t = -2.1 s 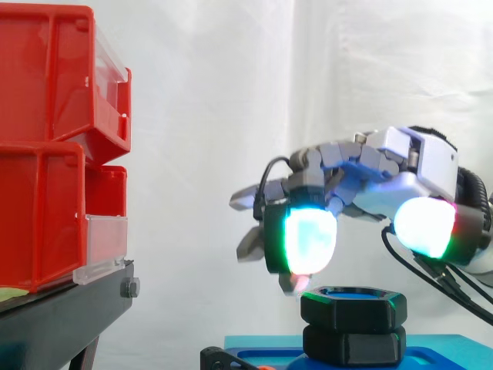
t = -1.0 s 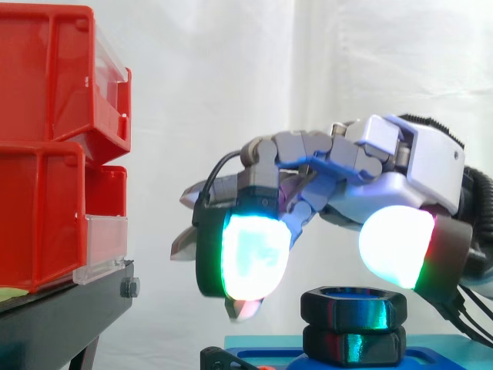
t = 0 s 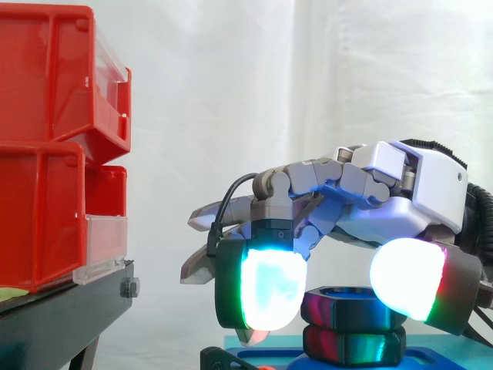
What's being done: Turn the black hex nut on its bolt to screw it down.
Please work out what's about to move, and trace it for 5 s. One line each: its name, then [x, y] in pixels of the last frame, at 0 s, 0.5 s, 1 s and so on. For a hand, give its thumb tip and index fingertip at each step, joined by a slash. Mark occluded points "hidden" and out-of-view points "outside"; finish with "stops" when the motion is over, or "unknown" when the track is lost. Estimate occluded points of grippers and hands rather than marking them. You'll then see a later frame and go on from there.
five-fingered robot hand: [378, 271]/[268, 325] [384, 277]/[275, 325] [393, 277]/[278, 321] [399, 277]/[281, 317] [409, 302]/[280, 320] [415, 317]/[273, 317] [416, 315]/[262, 310] [426, 269]/[241, 265] [422, 286]/[253, 289] [414, 312]/[268, 318] [411, 319]/[272, 325]

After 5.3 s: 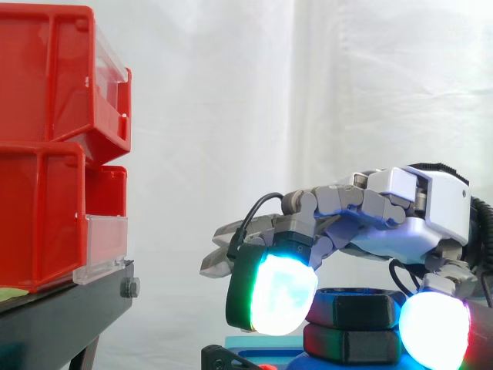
five-fingered robot hand: [409, 323]/[275, 329] [412, 325]/[274, 329] [420, 328]/[270, 328] [431, 328]/[262, 326] [449, 313]/[263, 320] [455, 301]/[263, 326] [454, 302]/[266, 339] [455, 311]/[279, 351] [452, 310]/[278, 346] [448, 308]/[277, 341] [445, 306]/[277, 337]

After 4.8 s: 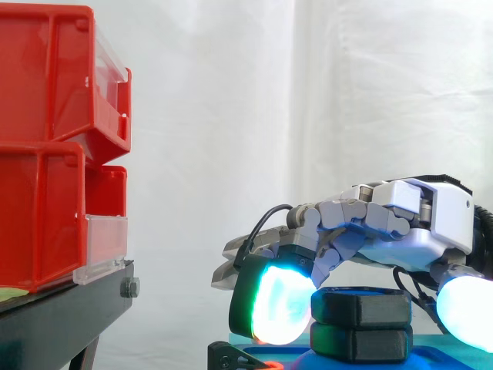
five-fingered robot hand: [445, 306]/[277, 338] [444, 306]/[279, 337] [440, 295]/[280, 324] [433, 257]/[270, 275] [434, 270]/[278, 289] [433, 310]/[282, 336] [429, 323]/[280, 352] [429, 326]/[283, 354] [429, 327]/[282, 351] [424, 329]/[280, 345] [410, 277]/[254, 293]

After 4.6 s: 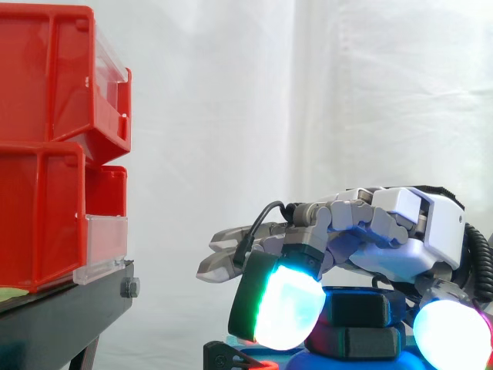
five-fingered robot hand: [423, 329]/[280, 344] [407, 264]/[247, 280] [433, 124]/[267, 165] [482, 81]/[378, 126] [491, 96]/[475, 159] [491, 84]/[469, 162] [491, 63]/[438, 154] [491, 43]/[408, 146] [488, 37]/[399, 140] [483, 35]/[395, 135] [478, 34]/[391, 130]

